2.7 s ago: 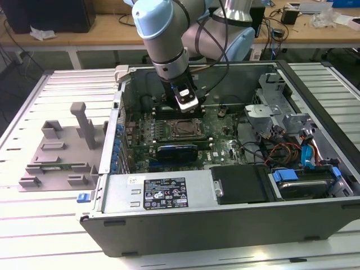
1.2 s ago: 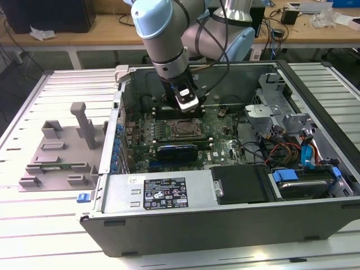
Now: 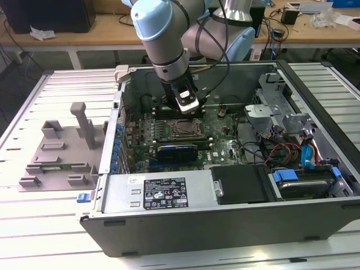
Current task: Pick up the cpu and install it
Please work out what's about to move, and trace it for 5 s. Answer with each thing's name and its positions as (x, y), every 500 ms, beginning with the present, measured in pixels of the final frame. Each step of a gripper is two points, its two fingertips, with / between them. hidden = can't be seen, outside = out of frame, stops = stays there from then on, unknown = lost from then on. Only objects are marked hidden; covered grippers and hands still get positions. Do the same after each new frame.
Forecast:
gripper: (192, 118)/(191, 118) (192, 114)/(192, 114) (192, 115)/(192, 115) (192, 115)/(192, 115) (191, 117)/(190, 117) (185, 120)/(185, 120) (186, 120)/(186, 120) (186, 122)/(186, 122) (186, 124)/(186, 124) stops

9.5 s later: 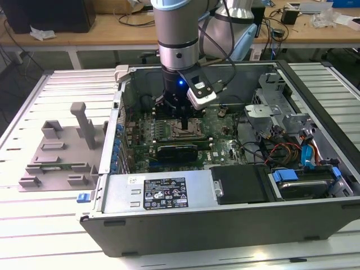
gripper: (185, 127)/(185, 127) (184, 130)/(184, 130) (183, 132)/(183, 132) (181, 133)/(181, 133) (180, 134)/(180, 134) (180, 134)/(180, 134) (179, 136)/(179, 136) (177, 137)/(176, 137) (175, 135)/(175, 135) (175, 133)/(175, 133) (175, 129)/(175, 129)

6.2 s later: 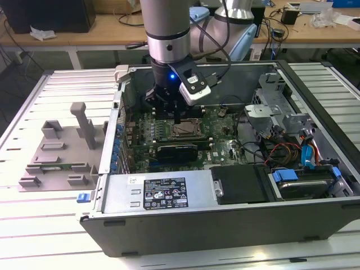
metal socket locking lever: (184, 130) (184, 130) (184, 131) (184, 132) (184, 133) (184, 134) (184, 135) (183, 136) (183, 137) (183, 137) hidden
gripper: (179, 122)/(179, 122) (181, 127)/(181, 127) (181, 129)/(181, 129) (179, 130)/(179, 130) (178, 130)/(178, 130) (177, 134)/(177, 134) (174, 137)/(174, 137) stops

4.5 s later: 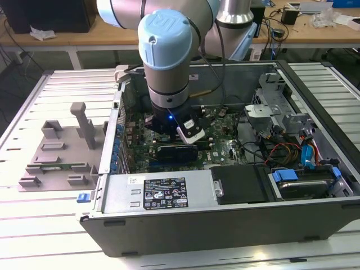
gripper: (173, 137)/(173, 137) (173, 137)/(173, 137) (173, 136)/(173, 136) (173, 136)/(173, 136) (173, 136)/(172, 136) (171, 136)/(171, 136) (171, 135)/(171, 135) (171, 135)/(171, 135) (171, 137)/(171, 137) (176, 137)/(175, 137) (180, 135)/(180, 135)

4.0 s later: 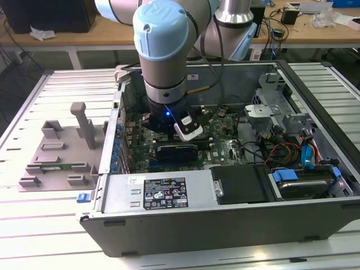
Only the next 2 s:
gripper: (171, 137)/(171, 137) (176, 137)/(175, 137) (180, 135)/(180, 135) (180, 131)/(180, 131) (180, 127)/(179, 127)

